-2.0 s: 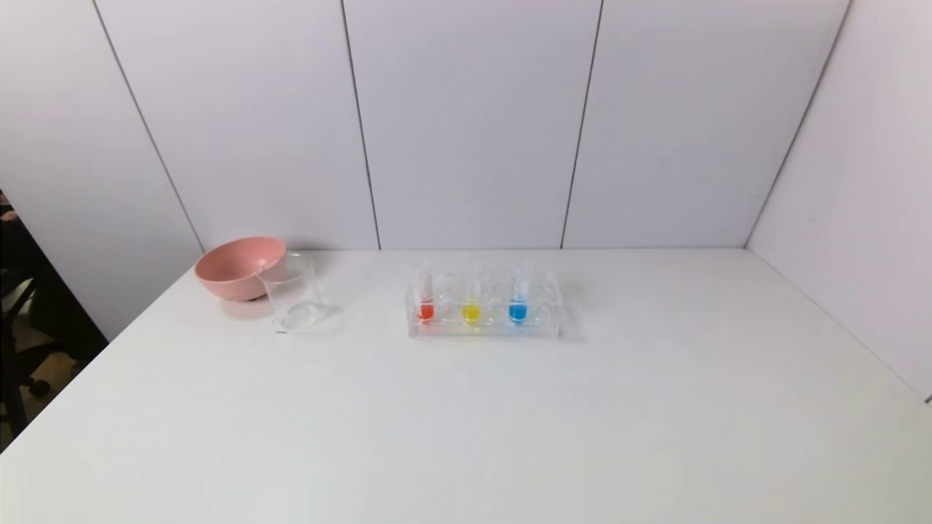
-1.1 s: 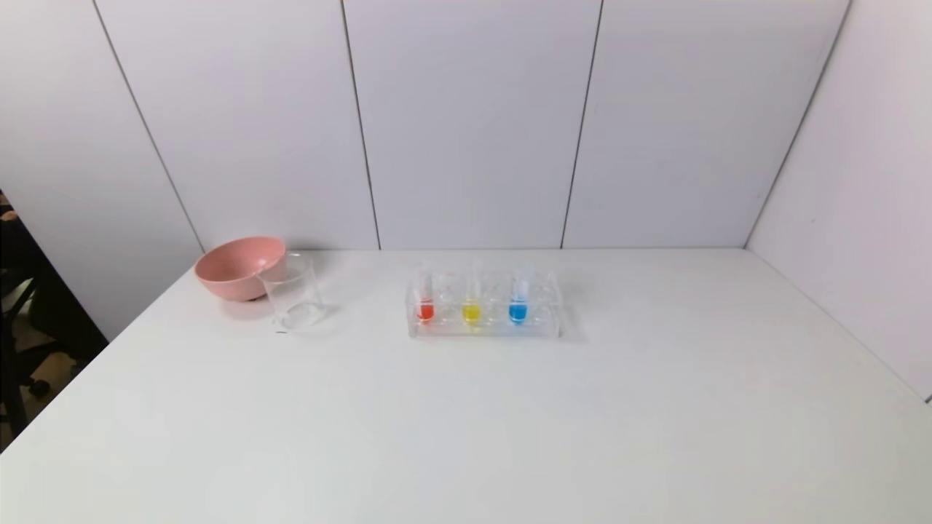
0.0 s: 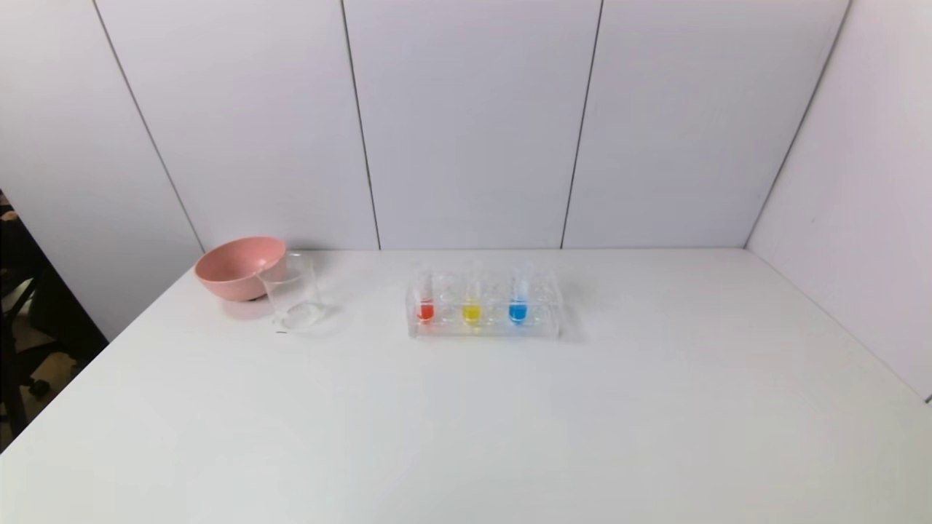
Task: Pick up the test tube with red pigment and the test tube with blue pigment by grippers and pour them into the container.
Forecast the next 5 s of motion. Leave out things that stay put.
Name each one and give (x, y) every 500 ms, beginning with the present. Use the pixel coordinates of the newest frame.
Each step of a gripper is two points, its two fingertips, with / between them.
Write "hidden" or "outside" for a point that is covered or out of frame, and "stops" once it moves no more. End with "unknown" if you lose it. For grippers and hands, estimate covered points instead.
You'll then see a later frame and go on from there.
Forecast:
robot's left gripper: outside outside (14, 212)/(108, 224) (146, 163)/(220, 172) (242, 165)/(294, 178) (307, 178)/(338, 201) (343, 195)/(355, 231) (371, 213)/(378, 252) (399, 224)/(406, 262) (411, 239)/(412, 279) (422, 248)/(423, 287)

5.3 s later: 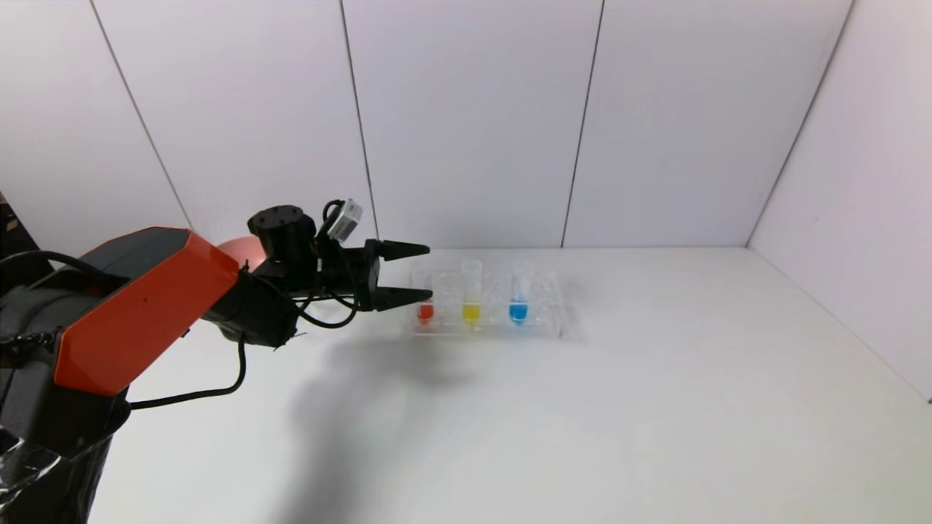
test tube with red pigment: (424, 295) (424, 295) (424, 295) (423, 295) (422, 294) (421, 284) (420, 263) (413, 244) (396, 227) (371, 211) (338, 195)
robot's left gripper: (426, 253)/(427, 290) (433, 259)/(434, 293) (436, 266)/(436, 290) (436, 273)/(436, 281) (436, 274)/(436, 281) (435, 264)/(435, 272) (435, 238)/(435, 246) (427, 219)/(427, 226) (408, 196)/(412, 199) (379, 187)/(388, 191) (337, 166)/(350, 167)

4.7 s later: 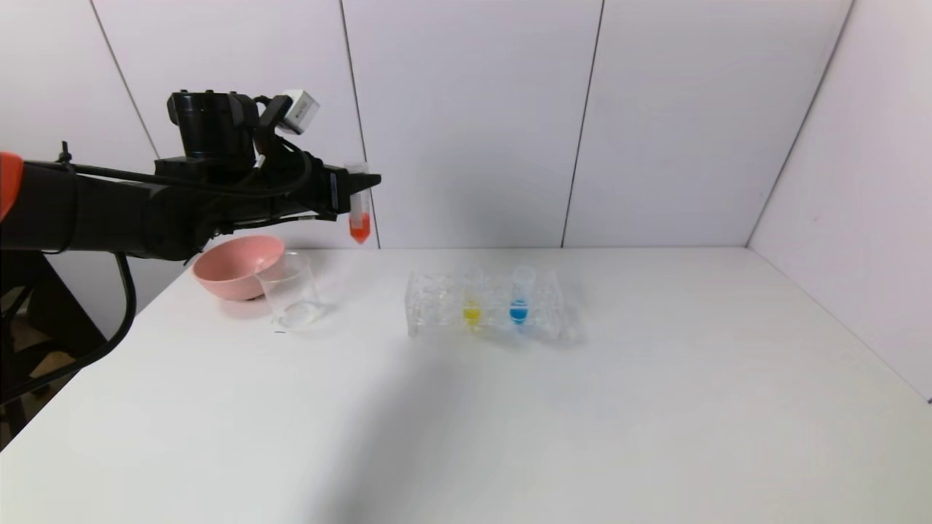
test tube with red pigment: (358, 202) (321, 189) (283, 194) (222, 206) (185, 216) (185, 218) (192, 218) (201, 224) (210, 231) stops
robot's left gripper: (363, 176)/(374, 178) (319, 159)/(333, 160) (280, 163)/(295, 163) (218, 177)/(235, 177) (180, 186)/(197, 185) (177, 179)/(194, 178) (187, 189)/(203, 189) (200, 194)/(216, 193) (208, 203)/(223, 203) (211, 208)/(226, 208) (215, 211)/(230, 213)

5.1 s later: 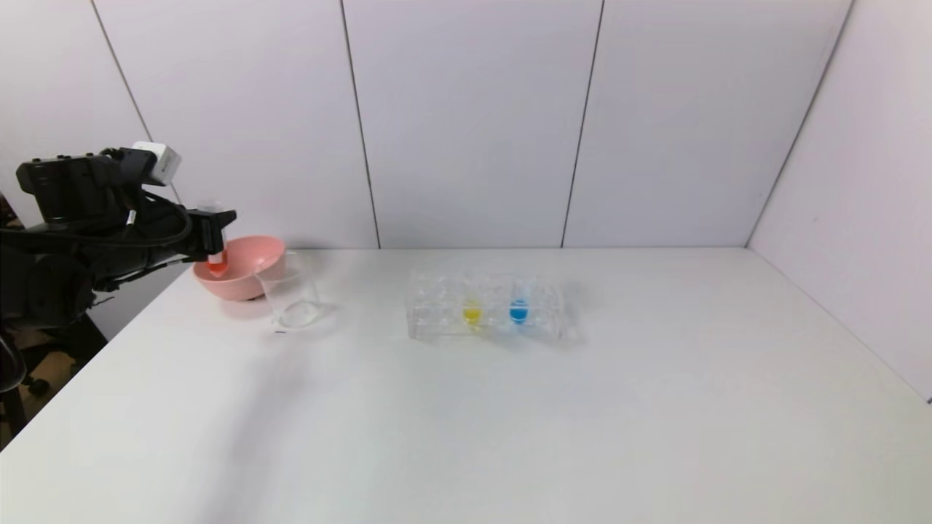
robot's left gripper: (215, 214)/(230, 216) (222, 207)/(236, 211) (219, 207)/(232, 212) (218, 201)/(230, 209) (225, 195)/(234, 205) (227, 205)/(233, 216) (228, 214)/(233, 225) (229, 217)/(232, 229) (230, 220)/(233, 232) (241, 224)/(243, 237) (239, 225)/(241, 238)

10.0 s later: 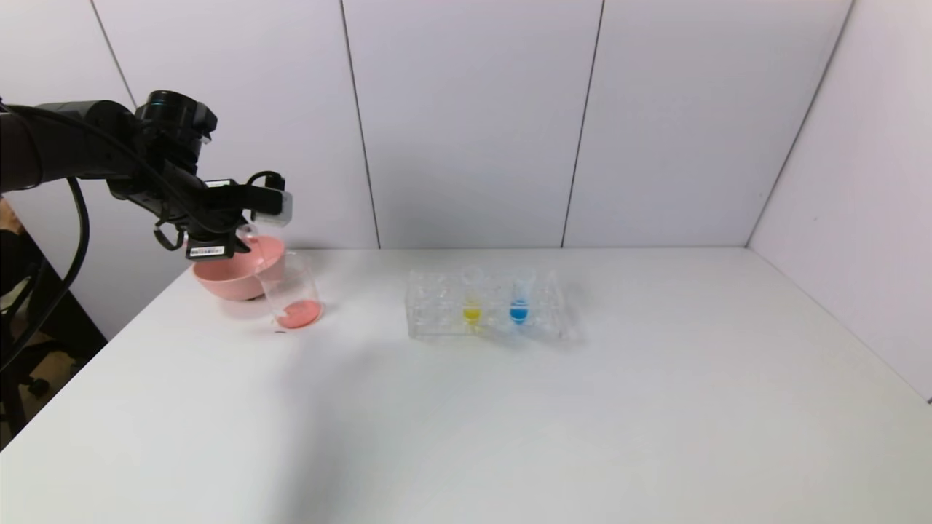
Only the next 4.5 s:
test tube with red pigment: (218, 234) (215, 233) (213, 231) (213, 228) (214, 228) (214, 226) (214, 224) (209, 215) (205, 180) (211, 153)
robot's left gripper: (246, 232)/(245, 246) (243, 231)/(242, 246) (241, 231)/(240, 245) (242, 229)/(241, 243) (243, 228)/(241, 242) (243, 228)/(241, 242) (244, 224)/(243, 239) (237, 204)/(244, 217) (218, 146)/(235, 153) (205, 124)/(223, 123)

